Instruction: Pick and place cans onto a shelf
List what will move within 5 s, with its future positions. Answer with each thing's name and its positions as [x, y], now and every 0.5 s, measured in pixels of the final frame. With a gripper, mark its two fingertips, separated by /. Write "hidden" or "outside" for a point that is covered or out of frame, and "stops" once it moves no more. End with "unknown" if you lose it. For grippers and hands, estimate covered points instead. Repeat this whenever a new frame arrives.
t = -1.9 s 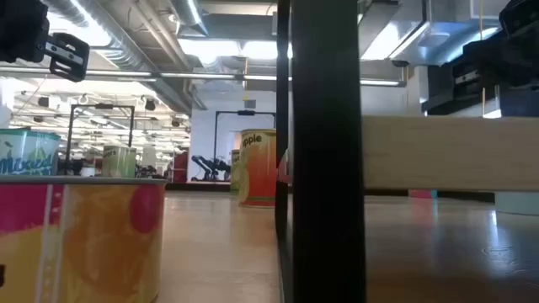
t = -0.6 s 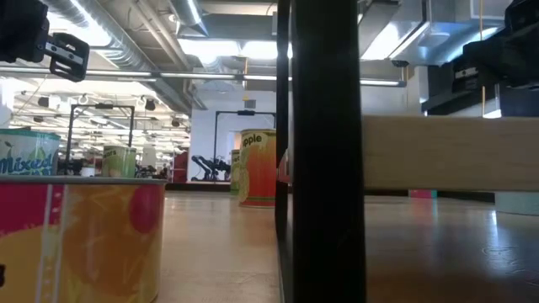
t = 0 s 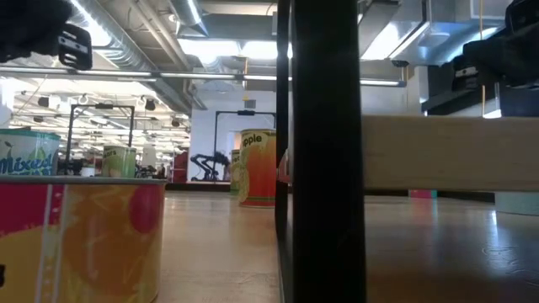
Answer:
robot's left gripper: [70, 8]/[70, 8] outside outside [96, 3]/[96, 3] [122, 3]/[122, 3] [123, 2]/[123, 2] [130, 22]/[130, 22] [131, 56]/[132, 56] [126, 96]/[129, 97] [130, 135]/[133, 136] [133, 137]/[137, 137]
robot's right gripper: [462, 51]/[459, 52] [442, 32]/[440, 33] [429, 37]/[428, 38] [419, 6]/[419, 8] outside/[396, 1] [392, 5]/[393, 6] outside/[390, 1] outside stops

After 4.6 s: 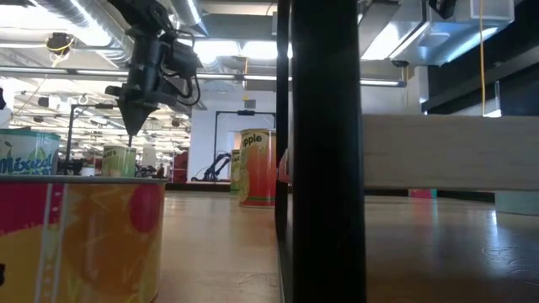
green pears can: [119, 168] [119, 168] [119, 168] [120, 168] [120, 168] [120, 167] [125, 159] [144, 131] [203, 66] [237, 31] [203, 61]
robot's left gripper: [132, 136]/[135, 137] [133, 137]/[136, 138] [131, 139]/[135, 139] [127, 147]/[130, 148] [126, 145]/[129, 147] [123, 153]/[126, 155] [123, 153]/[123, 153] [153, 110]/[153, 110] [198, 39]/[198, 39] [224, 4]/[224, 4] [195, 20]/[195, 20]

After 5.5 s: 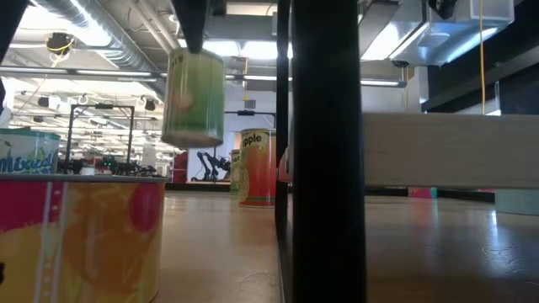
green pears can: [195, 98] [175, 149] [177, 156] [178, 163] stops
robot's left gripper: [193, 55]/[193, 55] [175, 109]/[175, 109] [174, 126]/[174, 126] [170, 122]/[169, 122] [199, 65]/[198, 65] outside outside outside stops
robot's right gripper: outside outside outside outside outside outside outside [224, 15]/[225, 21] [189, 79]/[193, 86] [184, 112]/[189, 117] [188, 126]/[193, 132]

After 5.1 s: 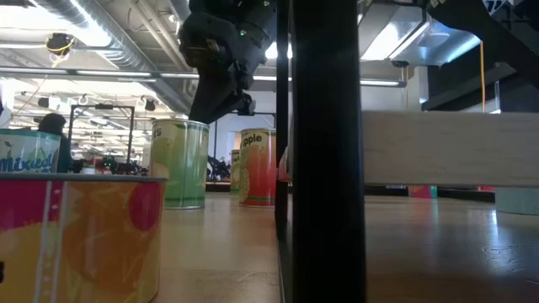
green pears can: [179, 164] [178, 164] [178, 164] [183, 155] [201, 86] hidden hidden [387, 0] [414, 4] [467, 20] [467, 17]
robot's right gripper: [188, 126]/[192, 132] [187, 127]/[191, 132] [185, 138]/[189, 143] [189, 135]/[189, 135] [207, 64]/[207, 64] outside outside outside outside outside outside

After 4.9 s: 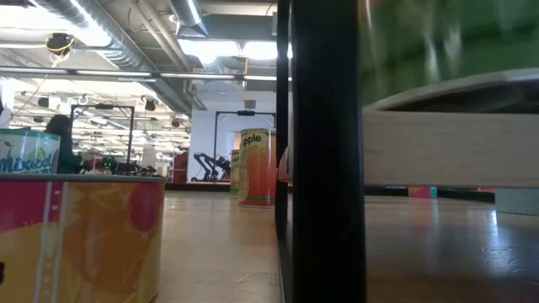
green pears can: [467, 17] [467, 19] [463, 21] [459, 23] [455, 25] [457, 24] [459, 24] [463, 21] stops
robot's left gripper: outside outside outside outside outside outside outside outside outside [236, 25]/[236, 25] [240, 96]/[239, 96]

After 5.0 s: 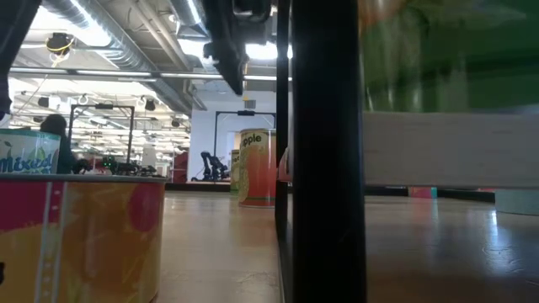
robot's left gripper: [240, 96]/[239, 96] [240, 112]/[238, 112] [233, 99]/[232, 99] [229, 95]/[228, 95] [236, 117]/[234, 116] [238, 145]/[236, 145] [235, 153]/[233, 153] [239, 154]/[237, 154] [236, 153]/[236, 153] [250, 128]/[250, 128] [275, 68]/[275, 68]
robot's right gripper: outside [326, 25]/[326, 26] [292, 76]/[292, 76] [285, 128]/[283, 127] [284, 94]/[284, 93] [287, 89]/[286, 89] [287, 89]/[286, 89] [287, 89]/[286, 89] [292, 72]/[291, 72] [307, 56]/[306, 56] [328, 27]/[327, 27]

